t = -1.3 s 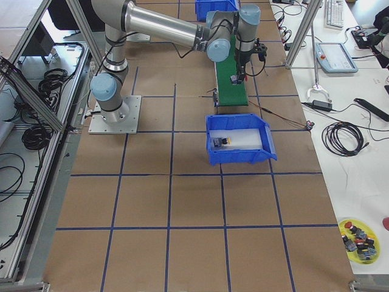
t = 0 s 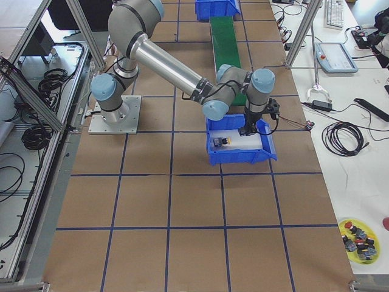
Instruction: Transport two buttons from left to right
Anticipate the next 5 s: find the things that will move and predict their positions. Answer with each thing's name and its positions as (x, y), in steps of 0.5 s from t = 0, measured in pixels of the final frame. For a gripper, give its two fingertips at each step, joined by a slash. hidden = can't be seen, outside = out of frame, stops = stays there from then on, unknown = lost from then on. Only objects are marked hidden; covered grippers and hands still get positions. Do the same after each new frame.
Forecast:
red push button: (247, 131) (248, 135) (246, 138) stops
robot's right gripper: (247, 128)/(248, 135) (248, 133)/(249, 140) (246, 137)/(246, 144) (247, 137)/(247, 146) (247, 122)/(248, 138) (241, 87)/(242, 102) (223, 38)/(227, 51) (207, 30)/(211, 42) (199, 25)/(202, 38) stops

